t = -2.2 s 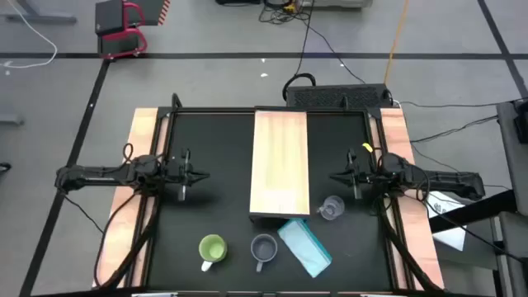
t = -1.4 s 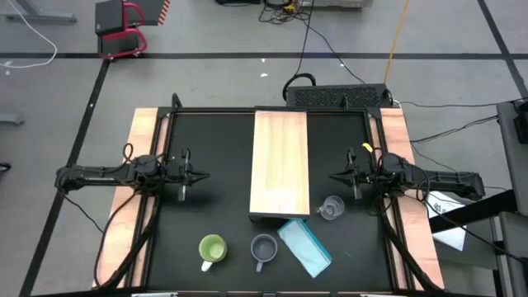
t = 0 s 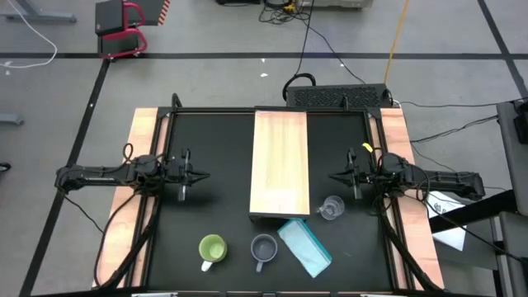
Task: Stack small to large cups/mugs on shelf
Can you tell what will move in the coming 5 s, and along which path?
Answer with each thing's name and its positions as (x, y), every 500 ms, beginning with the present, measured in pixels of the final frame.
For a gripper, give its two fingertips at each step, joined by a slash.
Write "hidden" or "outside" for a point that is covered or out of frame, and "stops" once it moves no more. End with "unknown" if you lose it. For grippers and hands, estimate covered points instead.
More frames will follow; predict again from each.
left gripper: (210, 174)/(210, 176) (210, 174)/(210, 176) (210, 174)/(210, 176) (210, 174)/(210, 176) (209, 174)/(209, 176) (208, 173)/(208, 174) (201, 175)/(201, 177) (202, 183)/(202, 185) (209, 202)/(208, 204) (214, 217)/(213, 218) (217, 230)/(216, 232)

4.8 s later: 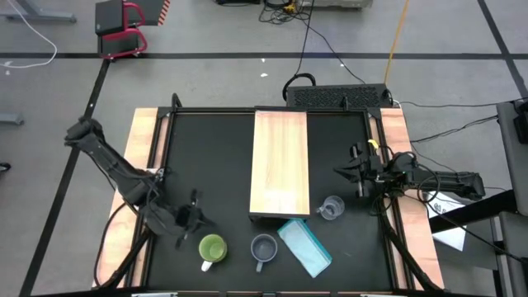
left gripper: (216, 224)/(215, 226) (219, 238)/(216, 240) (223, 243)/(214, 247) (223, 240)/(214, 245) (223, 239)/(214, 245) (223, 238)/(214, 245) (222, 239)/(214, 245) (220, 239)/(215, 243) (219, 239)/(216, 242) (219, 237)/(217, 240) (223, 231)/(220, 233)

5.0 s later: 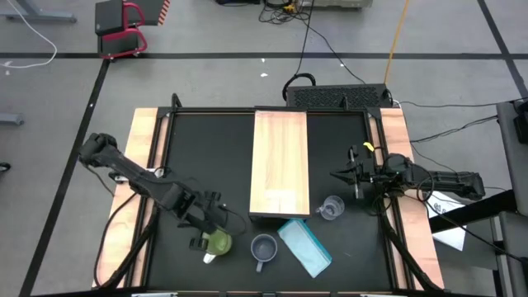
green mug with white handle: (217, 243) (220, 234) (224, 216) (252, 167) (262, 172) (265, 177) (267, 182) (267, 187) stops
left gripper: (223, 231)/(220, 233) (223, 217)/(221, 219) (224, 199)/(223, 201) (245, 151)/(245, 153) (259, 154)/(258, 157) (264, 161)/(263, 163) (267, 168)/(266, 170) (268, 173)/(267, 175) (269, 177)/(268, 179) (269, 176)/(268, 180) (271, 172)/(267, 181)

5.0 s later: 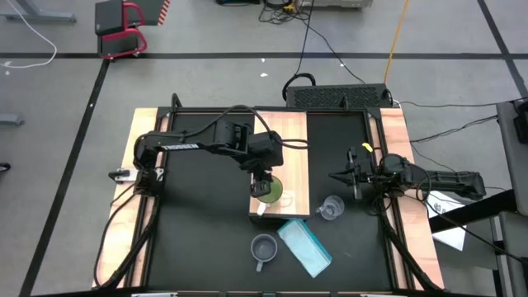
left gripper: (271, 172)/(267, 181) (260, 165)/(255, 174) (229, 155)/(226, 163) (227, 172)/(225, 176) (229, 193)/(229, 196) (229, 212)/(229, 214) (228, 216)/(228, 217) (228, 220)/(228, 222) (232, 236)/(231, 238) (236, 253)/(235, 255) (240, 258)/(238, 262)

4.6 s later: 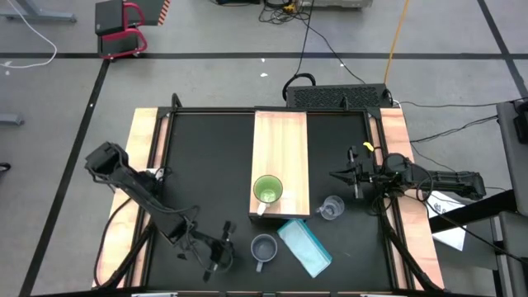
gray mug: (263, 249) (263, 249) (263, 249) (263, 249) (263, 249) (263, 249) (263, 249) (263, 249) (262, 249) (260, 249) (251, 243)
left gripper: (237, 256)/(236, 258) (241, 258)/(238, 263) (244, 261)/(240, 268) (248, 262)/(243, 271) (253, 253)/(247, 263) (259, 250)/(252, 260) (260, 248)/(253, 259) (259, 249)/(253, 257) (257, 251)/(253, 255) (255, 251)/(252, 255) (246, 245)/(244, 248)

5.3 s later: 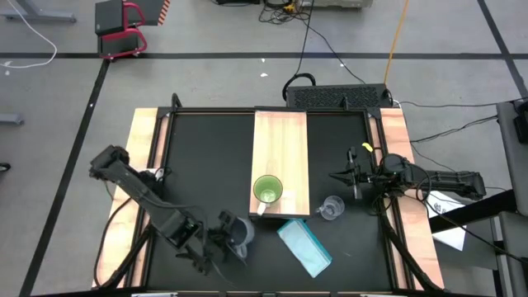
gray mug: (239, 233) (221, 215) (207, 197) (199, 186) (200, 180) (201, 174) (217, 155) (238, 137) (254, 138) (266, 146) (268, 149)
left gripper: (235, 236)/(233, 239) (215, 221)/(213, 224) (199, 206)/(198, 209) (194, 196)/(192, 199) (196, 189)/(195, 193) (198, 183)/(198, 186) (215, 165)/(215, 168) (234, 147)/(233, 150) (251, 146)/(249, 150) (262, 152)/(260, 156) (265, 155)/(262, 158)

